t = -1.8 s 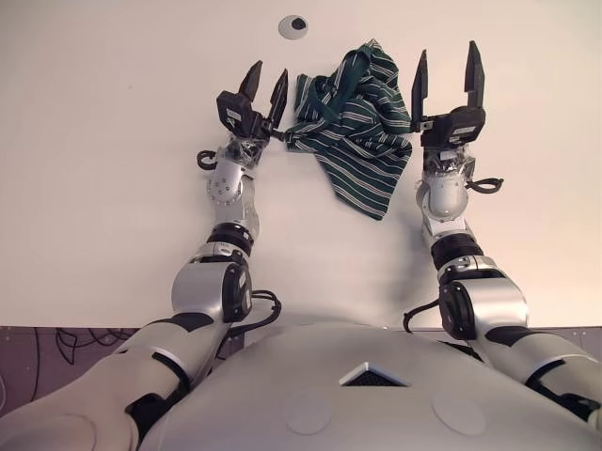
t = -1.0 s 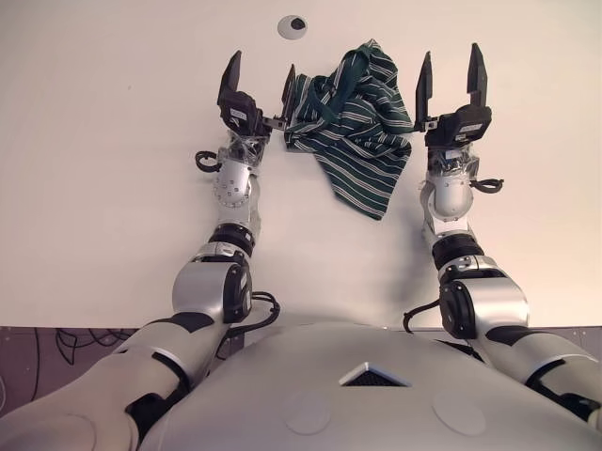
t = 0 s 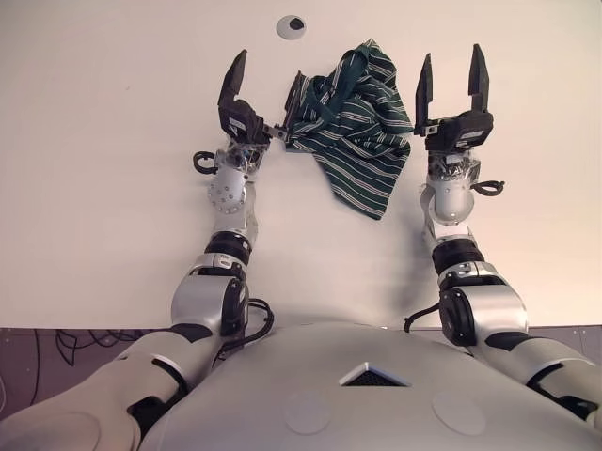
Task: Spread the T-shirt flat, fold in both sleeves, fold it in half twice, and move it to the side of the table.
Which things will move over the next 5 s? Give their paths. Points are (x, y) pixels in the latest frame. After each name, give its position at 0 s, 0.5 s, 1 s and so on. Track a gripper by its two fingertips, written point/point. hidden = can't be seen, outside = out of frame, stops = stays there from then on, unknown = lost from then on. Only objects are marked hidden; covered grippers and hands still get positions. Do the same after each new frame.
green striped T-shirt: (352, 128) (352, 128) (352, 128) (352, 128) (342, 127) (330, 140) (333, 201) (335, 204) (337, 207) (337, 178) (337, 105)
left gripper: (245, 49)/(300, 70) (280, 117)/(315, 151) (301, 122)/(318, 150) (305, 125)/(312, 136) (298, 93)/(301, 99) (285, 61)/(289, 68) (277, 119)/(278, 127) (277, 135)/(278, 144) (277, 152)/(278, 161) (269, 117)/(270, 128) (252, 28)/(254, 39)
right gripper: (429, 53)/(476, 43) (427, 54)/(474, 44) (417, 57)/(464, 45) (413, 57)/(458, 45) (389, 112)/(419, 89) (355, 212)/(365, 173) (345, 305)/(349, 263) (349, 240)/(356, 207) (353, 176)/(363, 151) (376, 102)/(385, 87) (417, 32)/(420, 26)

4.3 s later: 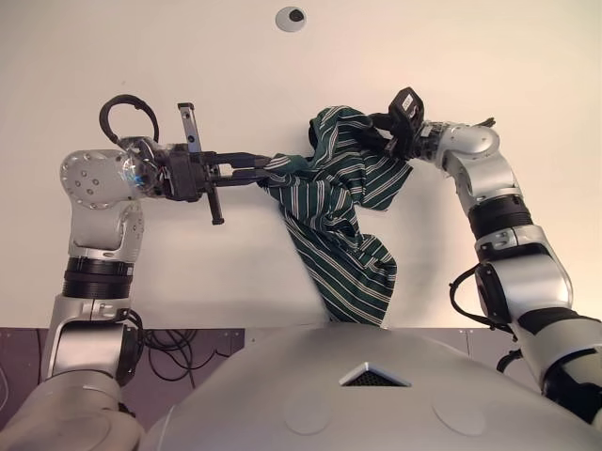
green striped T-shirt: (339, 209) (336, 133) (343, 69) (353, 9) (348, 91) (343, 173) (346, 198) (349, 194) (340, 194) stops
left gripper: (277, 162)/(277, 172) (256, 50)/(258, 62) outside outside outside (263, 261)/(262, 268) (263, 276)/(262, 282) (263, 274)/(262, 280) (252, 271)/(248, 289) (259, 259)/(246, 302) (250, 191)/(255, 229)
right gripper: (356, 137)/(367, 117) (407, 49)/(412, 41) outside outside outside (429, 258)/(430, 253) (426, 263)/(428, 257) (440, 257)/(443, 252) (420, 247)/(423, 241) (492, 227)/(520, 210) (445, 200)/(499, 156)

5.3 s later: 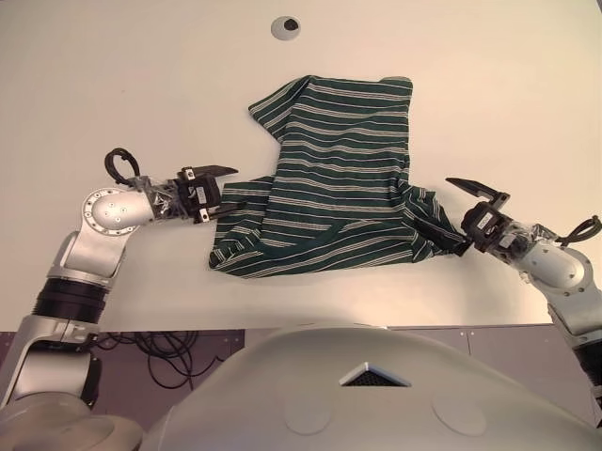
green striped T-shirt: (336, 184) (339, 183) (340, 205) (340, 205) (339, 197) (342, 195) stops
left gripper: (238, 171)/(246, 204) (182, 181)/(196, 214) (192, 179)/(200, 212) (258, 105)/(270, 139) (259, 85)/(266, 110) (256, 14)/(280, 51) (266, 23)/(289, 62) (270, 32)/(292, 71) (273, 37)/(294, 76) (279, 60)/(295, 98) (288, 95)/(296, 132)
right gripper: (412, 220)/(445, 179) (438, 219)/(488, 190) (446, 250)/(481, 212) (435, 232)/(465, 190) (429, 228)/(455, 187) (432, 220)/(458, 182) (429, 244)/(444, 222) (431, 255)/(437, 244) (433, 283)/(436, 276) (445, 280)/(451, 267) (463, 258)/(476, 232)

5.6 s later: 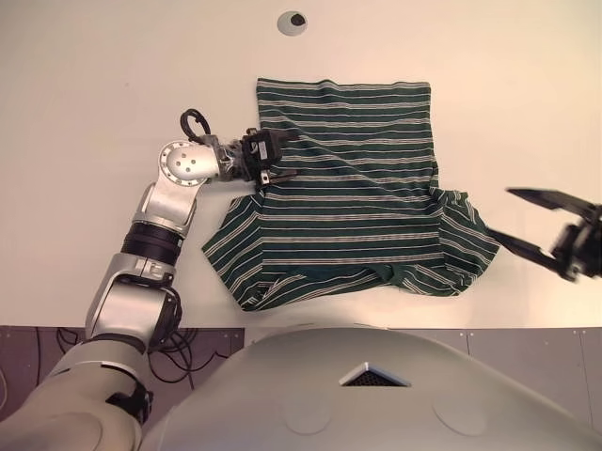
green striped T-shirt: (347, 199) (337, 170) (336, 160) (336, 156) (342, 173) (342, 179) (339, 184) (339, 184) (339, 184) (338, 185) (330, 187)
left gripper: (299, 136)/(297, 173) (290, 132)/(295, 168) (291, 171)/(295, 207) (295, 208)/(297, 244) (303, 239)/(303, 276) (298, 259)/(303, 296) (276, 256)/(277, 293) (210, 219)/(222, 246) (196, 212)/(210, 231) (208, 222)/(218, 235) (189, 221)/(191, 226)
right gripper: (485, 230)/(506, 190) (404, 203)/(418, 175) (398, 204)/(413, 175) (397, 210)/(413, 180) (414, 237)/(434, 206) (422, 258)/(428, 230) (416, 306)/(422, 273) (414, 292)/(422, 259) (413, 284)/(422, 251) stops

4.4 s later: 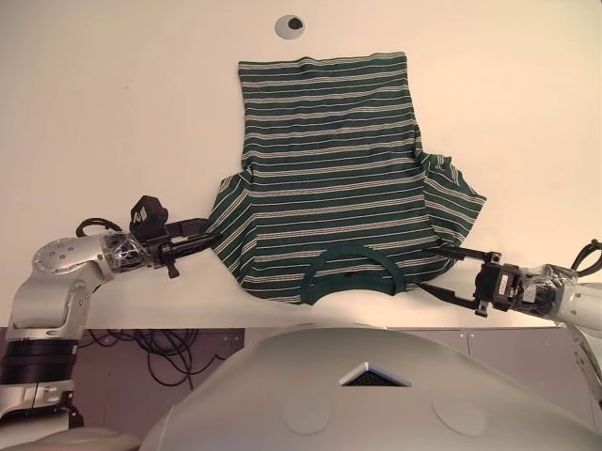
green striped T-shirt: (339, 184) (335, 186) (309, 190) (315, 189) (321, 187) (322, 187) (321, 186) (319, 186) stops
left gripper: (212, 222)/(223, 236) (196, 225)/(198, 229) (162, 208)/(164, 213) (213, 208)/(215, 217) (264, 208)/(267, 220) (272, 219)/(274, 237) (251, 235)/(251, 263) (229, 252)/(229, 288) (240, 252)/(235, 284) (245, 261)/(242, 278) (250, 267)/(248, 275)
right gripper: (414, 283)/(420, 249) (413, 282)/(420, 248) (410, 283)/(416, 249) (427, 251)/(439, 227) (445, 220)/(462, 204) (445, 213)/(461, 202) (434, 222)/(445, 213) (423, 230)/(428, 224) (378, 228)/(386, 218) (401, 221)/(415, 201) (417, 233)/(431, 213)

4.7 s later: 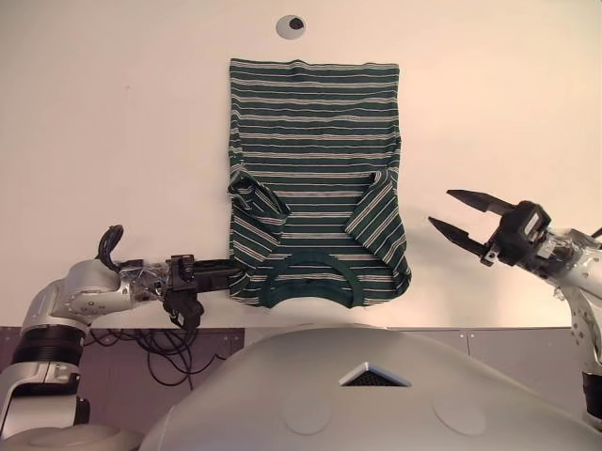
green striped T-shirt: (315, 184) (316, 184) (318, 183) (317, 180) (315, 176) (317, 163) (318, 157) (320, 161) (323, 167) stops
left gripper: (246, 267)/(245, 275) (252, 267)/(250, 274) (257, 267)/(255, 274) (246, 216)/(246, 223) (231, 152)/(234, 159) (222, 113)/(231, 121) (248, 119)/(260, 142) (275, 123)/(281, 141) (310, 67)/(305, 86) (293, 136)/(286, 163) (264, 230)/(262, 256)
right gripper: (428, 217)/(446, 192) (410, 244)/(421, 228) (393, 272)/(395, 264) (398, 226)/(400, 219) (408, 161)/(412, 153) (406, 115)/(416, 109) (385, 119)/(404, 97) (353, 186)/(365, 151) (339, 182)/(353, 142) (385, 208)/(401, 170) (411, 257)/(420, 226)

